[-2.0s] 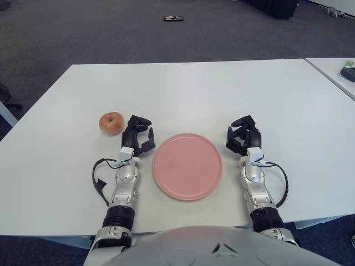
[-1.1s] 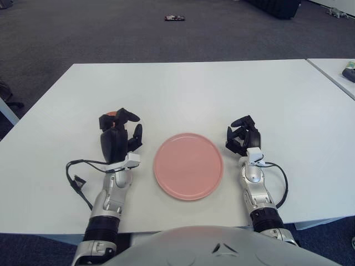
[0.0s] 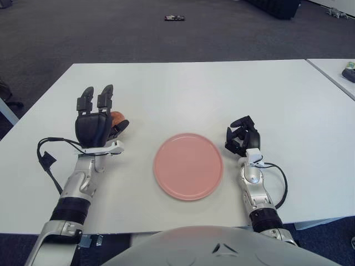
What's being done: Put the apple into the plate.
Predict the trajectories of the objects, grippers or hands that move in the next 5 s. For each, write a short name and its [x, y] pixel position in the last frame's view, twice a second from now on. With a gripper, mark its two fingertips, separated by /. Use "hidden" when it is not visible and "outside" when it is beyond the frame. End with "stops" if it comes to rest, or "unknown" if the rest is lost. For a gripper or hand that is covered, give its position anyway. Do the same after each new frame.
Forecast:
red apple: [113, 122] [114, 122] [114, 122] [115, 121] [115, 120] [116, 119] [117, 119] [117, 119] [117, 119] stops
left gripper: [128, 121]/[111, 85] [129, 126]/[111, 86] [130, 129]/[115, 91] [130, 130]/[115, 94] [131, 129]/[116, 94] [131, 128]/[122, 102] [129, 127]/[126, 106] [128, 126]/[127, 108] [128, 126]/[127, 108] [129, 126]/[128, 108] [130, 127]/[130, 109]

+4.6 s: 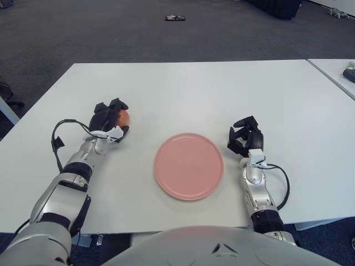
red apple: [118, 119] [120, 120] [124, 120] [130, 116] [144, 125] [150, 130] [147, 130] [145, 131] [147, 130] [150, 131] [151, 131]
left gripper: [129, 126]/[128, 108] [131, 127]/[131, 109] [134, 127]/[134, 109] [139, 124]/[141, 105] [148, 118]/[150, 110] [166, 128]/[170, 123] [172, 137]/[177, 133] [175, 141]/[179, 138] [162, 130]/[166, 122] [155, 125]/[165, 99] [152, 129]/[161, 89]

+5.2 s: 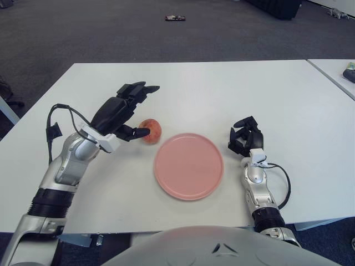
red apple: [150, 131] [150, 131] [151, 131] [150, 131] [151, 129] [154, 128] [158, 127] [166, 125] [175, 123] [177, 123] [171, 125]
left gripper: [150, 131]/[159, 87] [146, 136]/[159, 93] [144, 144]/[159, 104] [143, 144]/[161, 108] [144, 140]/[162, 106] [148, 139]/[168, 106] [148, 134]/[169, 101] [148, 130]/[167, 94] [149, 128]/[164, 88] [154, 129]/[170, 88] [157, 128]/[177, 88]

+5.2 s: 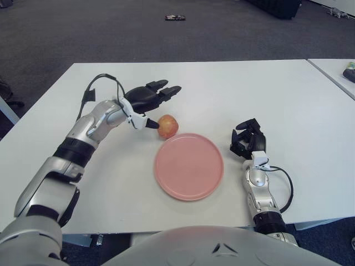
left gripper: [159, 126]/[181, 88] [169, 123]/[195, 88] [169, 123]/[199, 94] [169, 127]/[198, 103] [168, 130]/[197, 110] [165, 133]/[195, 114] [163, 136]/[193, 118] [161, 139]/[189, 120] [163, 136]/[189, 116] [164, 135]/[190, 113] [164, 134]/[186, 116]

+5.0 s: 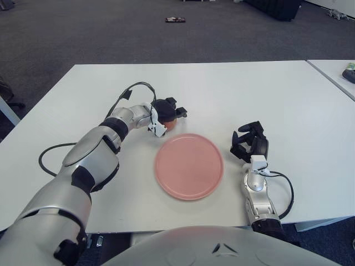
red apple: [166, 120] [165, 119] [165, 119] [164, 119] [163, 119] [166, 119] [170, 112] [174, 114] [180, 128] [181, 150] [182, 155]
left gripper: [164, 134]/[186, 116] [161, 133]/[180, 119] [160, 131]/[179, 119] [163, 130]/[177, 117] [164, 130]/[177, 116] [168, 130]/[180, 115] [173, 125]/[184, 107] [175, 128]/[188, 109] [178, 144]/[195, 126] [175, 163]/[197, 154] [174, 167]/[198, 164]

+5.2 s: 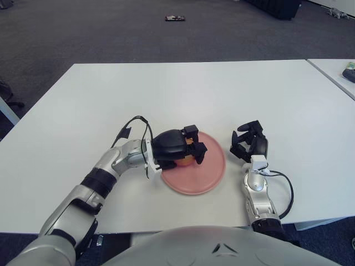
red apple: [184, 153] [186, 151] [187, 150] [190, 151] [190, 146] [190, 147] [190, 155] [191, 154] [192, 146] [191, 153] [190, 158]
left gripper: [176, 165]/[199, 163] [179, 163]/[201, 162] [182, 164]/[203, 159] [187, 168]/[211, 152] [187, 157]/[209, 126] [183, 136]/[193, 96] [174, 117]/[171, 75] [150, 105]/[137, 71] [131, 112]/[112, 82] [132, 112]/[122, 97] [133, 112]/[131, 108]

